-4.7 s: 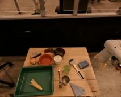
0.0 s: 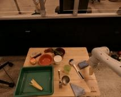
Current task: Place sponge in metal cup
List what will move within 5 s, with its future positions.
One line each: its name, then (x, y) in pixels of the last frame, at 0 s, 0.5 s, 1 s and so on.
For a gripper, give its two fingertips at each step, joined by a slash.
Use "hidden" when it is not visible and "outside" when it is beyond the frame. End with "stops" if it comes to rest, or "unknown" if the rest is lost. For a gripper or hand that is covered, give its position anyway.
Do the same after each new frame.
robot's right gripper: (89, 74)/(85, 63) (87, 70)/(82, 60) (88, 70)/(82, 60) (88, 70)/(82, 60) (88, 70)/(81, 60) (88, 70)/(81, 61) (87, 71)/(81, 62) (87, 72)/(80, 62) stops

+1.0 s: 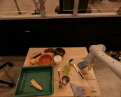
robot's right gripper: (88, 70)/(82, 60) (88, 70)/(82, 60) (88, 70)/(81, 60) (88, 70)/(81, 61) (87, 71)/(81, 62) (87, 72)/(80, 62) (87, 72)/(81, 63) stops

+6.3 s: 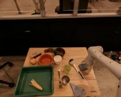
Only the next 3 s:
robot's right gripper: (88, 72)/(81, 63) (87, 72)/(82, 64) (85, 69)/(84, 67) (85, 68)/(84, 67) (85, 67)/(85, 66) (86, 66)/(85, 65) (86, 65)/(85, 64)

